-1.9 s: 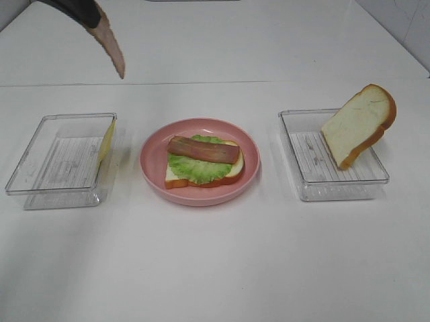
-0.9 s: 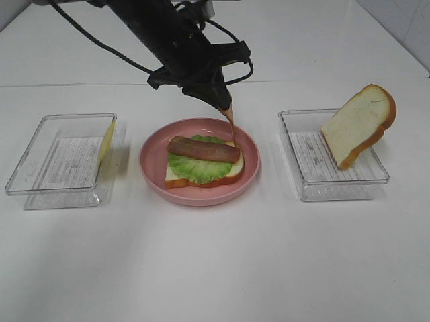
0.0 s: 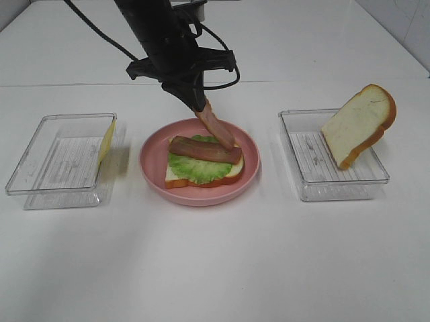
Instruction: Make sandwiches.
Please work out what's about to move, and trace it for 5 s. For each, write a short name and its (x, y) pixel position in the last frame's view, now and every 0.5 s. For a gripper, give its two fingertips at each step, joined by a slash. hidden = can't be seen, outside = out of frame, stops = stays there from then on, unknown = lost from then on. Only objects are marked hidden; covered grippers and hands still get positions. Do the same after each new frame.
bacon strip: (214, 124) (200, 136) (197, 144) (192, 149) (188, 151) stops
yellow cheese slice: (106, 144) (106, 144) (106, 144) (106, 144) (106, 144) (106, 144) (106, 144) (105, 144) (104, 146) (100, 148) (98, 148)
left gripper: (200, 111)/(204, 107) (186, 123)/(191, 120) (181, 138)/(186, 136) (163, 141)/(198, 144) (151, 124)/(204, 131) (89, 100)/(146, 107) (73, 121)/(129, 130) (76, 134)/(124, 143) (77, 140)/(116, 148) (87, 146)/(106, 150) (95, 145)/(102, 149)

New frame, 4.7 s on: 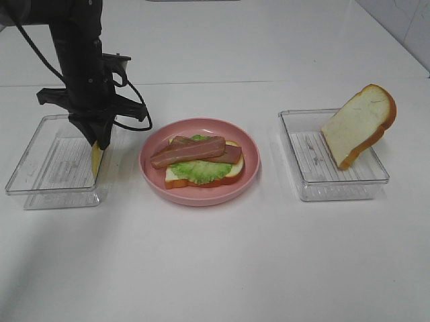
yellow cheese slice: (97, 150) (98, 145) (104, 115) (175, 98) (209, 129) (213, 134) (206, 140) (202, 145) (201, 148) (199, 150) (198, 151)
left gripper: (95, 147)/(103, 150) (96, 143)/(101, 146) (97, 109)/(101, 111) (167, 95)/(173, 89) (203, 127)/(209, 121) (207, 132)/(213, 125) (197, 139)/(203, 132) (192, 145)/(197, 139) (159, 133)/(174, 129) (79, 96)/(118, 97) (0, 59)/(62, 66)

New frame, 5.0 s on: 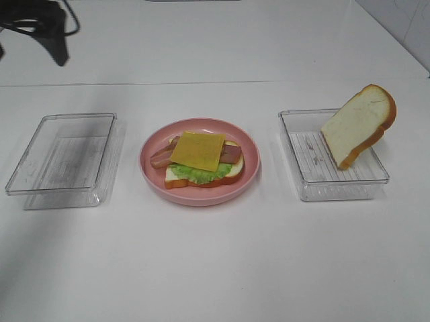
right gripper: outside outside outside outside outside outside outside (415, 91)/(429, 94) (389, 79)/(429, 82) (366, 89)/(414, 93) (362, 98)/(399, 102)

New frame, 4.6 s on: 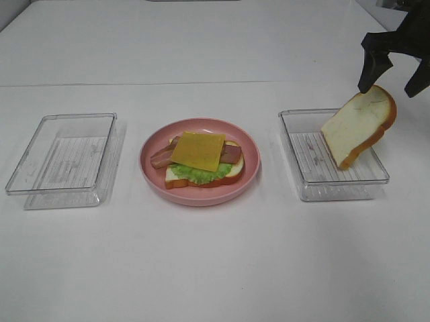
white bread slice: (359, 125) (359, 125) (358, 125) (357, 124) (345, 97) (332, 70) (306, 53) (221, 93) (199, 113) (201, 131) (204, 135)
right gripper: (362, 93)/(409, 97) (362, 100)/(397, 103) (362, 107)/(385, 109) (361, 112)/(373, 113) (351, 83)/(362, 88) (342, 54)/(352, 62) (319, 36)/(328, 47) (230, 77)/(239, 87) (207, 97)/(215, 107) (208, 117)/(216, 126) (211, 121)/(220, 131)

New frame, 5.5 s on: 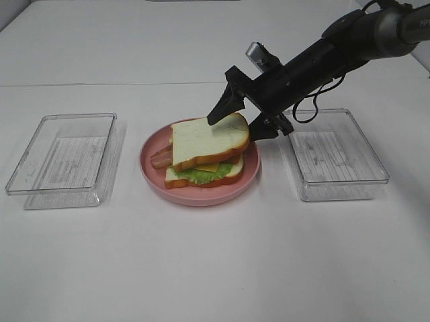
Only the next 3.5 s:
right gripper: (210, 123)/(245, 140) (236, 108)/(278, 119) (272, 94)/(322, 100) (357, 93)/(408, 93) (388, 94)/(429, 94) outside outside outside

